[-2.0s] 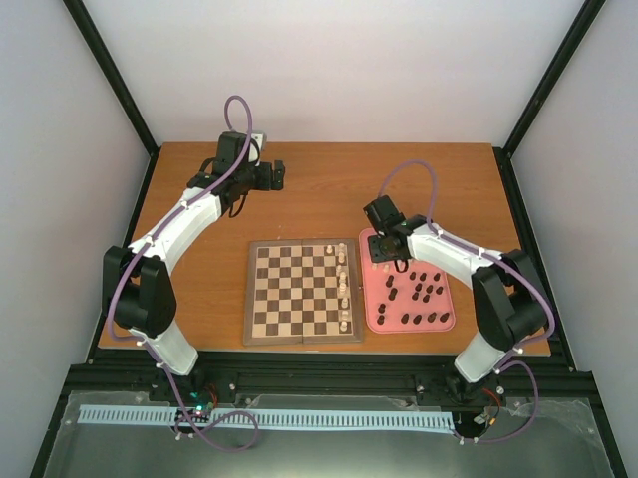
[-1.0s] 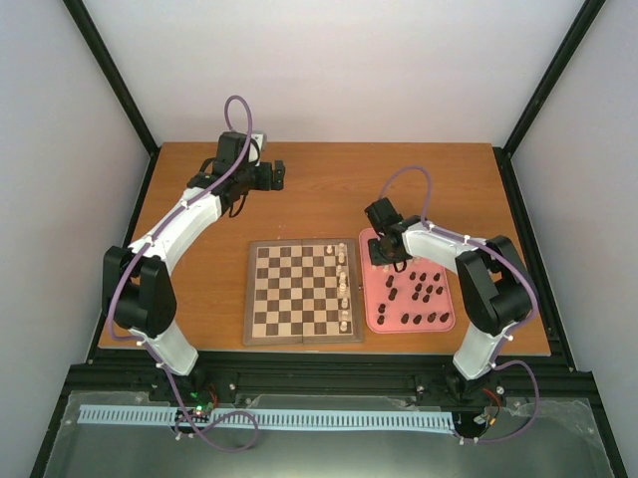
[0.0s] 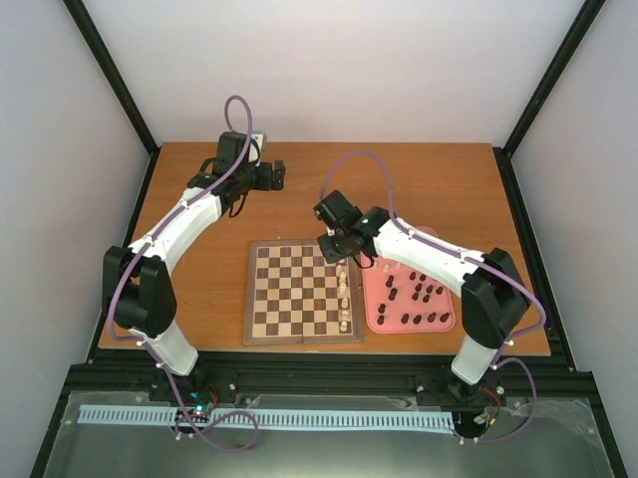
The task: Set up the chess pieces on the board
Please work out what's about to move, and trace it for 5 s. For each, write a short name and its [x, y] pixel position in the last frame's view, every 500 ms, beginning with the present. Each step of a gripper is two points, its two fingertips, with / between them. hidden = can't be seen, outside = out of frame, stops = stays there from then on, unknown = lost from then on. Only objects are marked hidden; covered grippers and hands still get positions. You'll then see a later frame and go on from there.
robot's right gripper: [331, 247]/[334, 246] [325, 261]/[327, 260] [324, 258]/[326, 257] [325, 259]/[327, 258] [325, 260]/[327, 259] [326, 259]/[328, 258] [328, 260]/[330, 259] [325, 262]/[332, 258] [317, 251]/[330, 243] [369, 243]/[385, 238] [366, 262]/[379, 258]

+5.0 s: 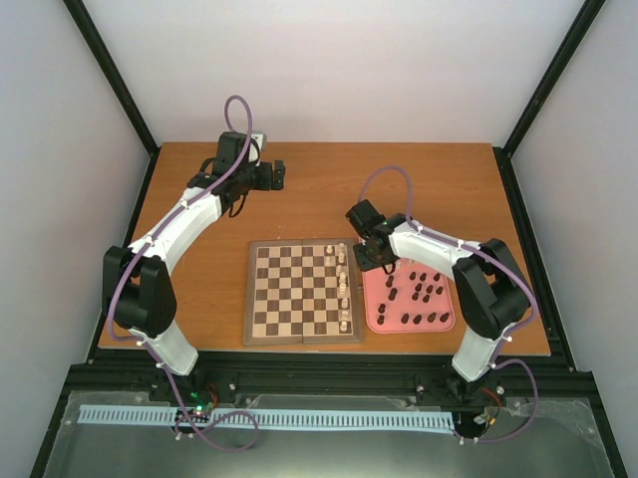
robot's right gripper: [366, 262]/[379, 258] [369, 264]/[379, 261] [372, 267]/[377, 265] [373, 260]/[376, 259] [335, 249]/[337, 248] [322, 267]/[324, 266] [322, 271]/[324, 269] [325, 269]/[327, 268] stops

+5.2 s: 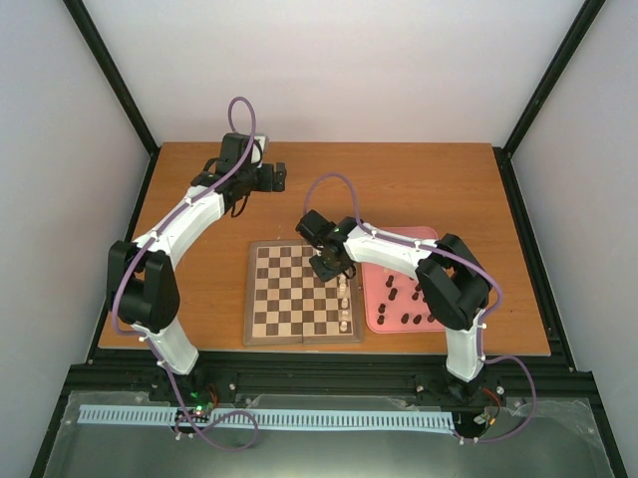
robot's right gripper: [329, 270]/[331, 268] [329, 270]/[332, 269] [328, 272]/[334, 268] [326, 272]/[333, 268] [324, 268]/[331, 264] [328, 254]/[337, 248] [367, 251]/[378, 247] [380, 267]/[391, 264] [379, 267]/[390, 264] [382, 267]/[387, 266] [382, 260]/[385, 260]

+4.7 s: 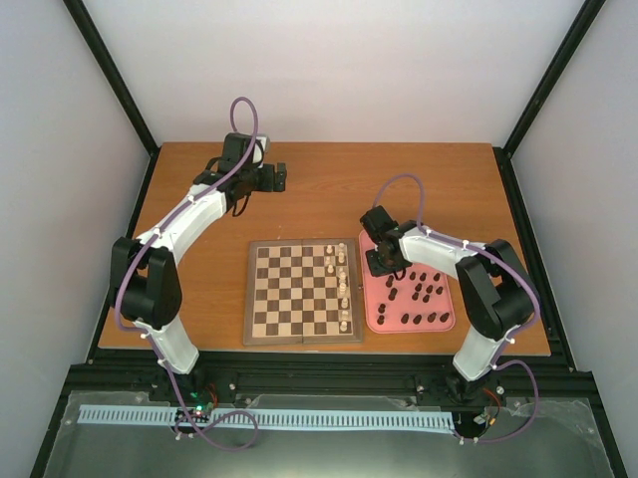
robot's right gripper: [383, 267]/[386, 266] [362, 247]/[365, 246] [329, 274]/[332, 272] [325, 279]/[327, 278] [326, 279]/[328, 277] [327, 277]/[329, 275] [328, 279]/[330, 277] [326, 280]/[333, 276] [324, 270]/[340, 260] [383, 254]/[400, 251] [390, 259]/[404, 257]

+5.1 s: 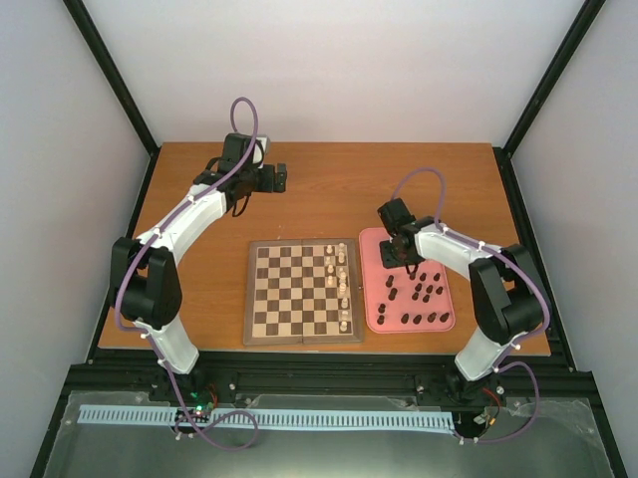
robot's right gripper: [390, 259]/[404, 257] [394, 262]/[401, 260] [396, 257]/[399, 257] [346, 250]/[349, 249] [322, 281]/[324, 279] [322, 290]/[325, 288] [327, 287]/[329, 286] [328, 287]/[330, 285] [327, 287]/[330, 285] [322, 287]/[331, 281] [350, 262]/[363, 256]

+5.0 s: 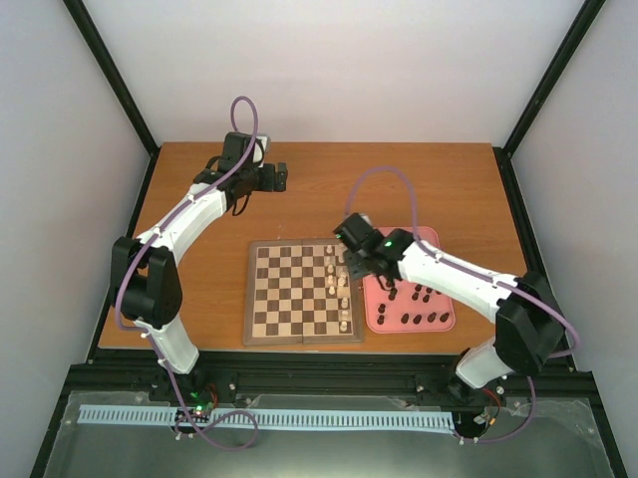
robot's right gripper: [355, 260]/[369, 255] [398, 253]/[412, 252] [401, 258]/[413, 257] [402, 262]/[413, 261] [405, 263]/[408, 263] [381, 245]/[384, 244] [333, 278]/[336, 277] [321, 298]/[323, 297] [324, 305]/[327, 303] [328, 304]/[330, 303] [330, 303]/[333, 302]

